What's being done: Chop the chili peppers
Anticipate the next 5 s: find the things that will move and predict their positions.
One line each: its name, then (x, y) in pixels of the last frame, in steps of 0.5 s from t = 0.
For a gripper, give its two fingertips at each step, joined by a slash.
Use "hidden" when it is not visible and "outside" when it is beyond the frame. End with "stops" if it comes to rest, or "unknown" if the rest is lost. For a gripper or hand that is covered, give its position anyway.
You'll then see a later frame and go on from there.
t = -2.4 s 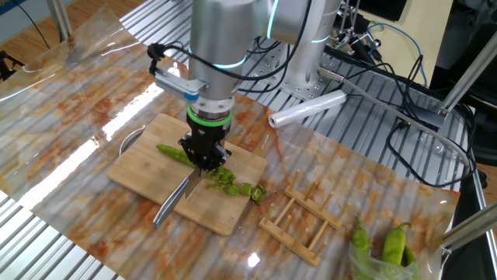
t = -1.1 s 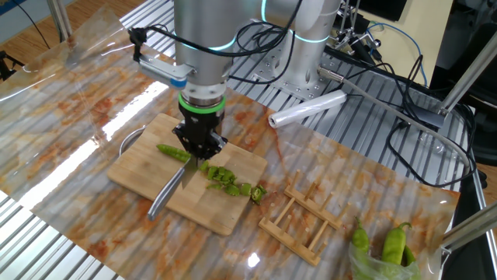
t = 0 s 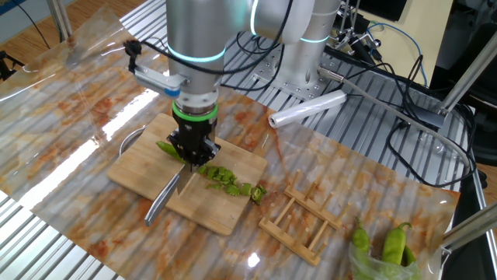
steel knife: (182, 177) (182, 179) (185, 177) (188, 177) (189, 180) (191, 179) (192, 180) stops
long green chili pepper: (176, 154) (176, 154) (177, 153) (179, 154) (182, 155) (183, 155) (184, 156) stops
gripper: (194, 171)/(193, 171) (193, 172)/(193, 172) (198, 169)/(197, 169) (200, 175)/(199, 174) (201, 173)/(201, 173) (201, 173)/(201, 173) (202, 179)/(202, 179) stops

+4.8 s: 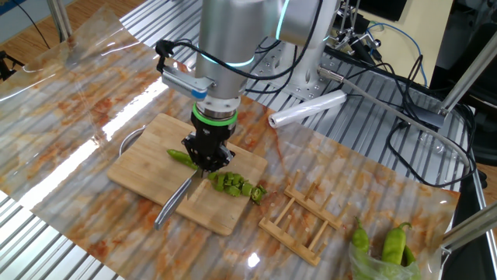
gripper: (205, 175)/(205, 175) (205, 176)/(205, 176) (205, 176)/(205, 176) (206, 172)/(206, 172) (201, 167)/(201, 167) stops

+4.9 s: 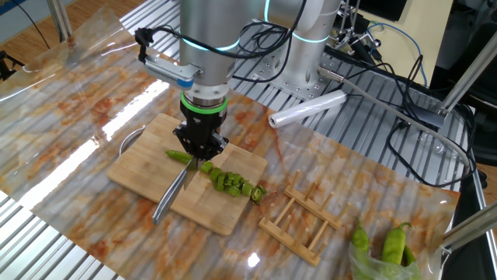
gripper: (199, 165)/(198, 165) (199, 174)/(198, 174) (199, 175)/(198, 175) (199, 172)/(199, 172) (199, 173)/(199, 172) (200, 174)/(199, 173) (200, 175)/(199, 175) (199, 173)/(198, 173) (198, 173)/(197, 173) (197, 168)/(196, 168) (193, 165)/(192, 165)

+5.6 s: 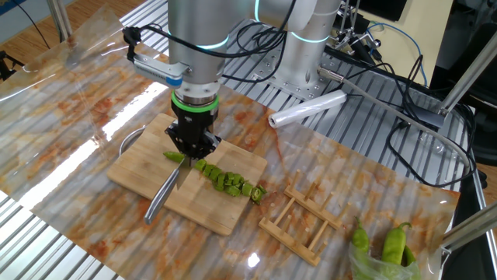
steel knife: (182, 174) (182, 177) (183, 180) (184, 180) (185, 180) (186, 179) (188, 177) (187, 179) (187, 179) (190, 178) (192, 177)
gripper: (192, 164)/(192, 164) (193, 171)/(193, 170) (194, 173)/(193, 172) (194, 171)/(193, 171) (194, 174)/(194, 174) (195, 173)/(195, 173) stops

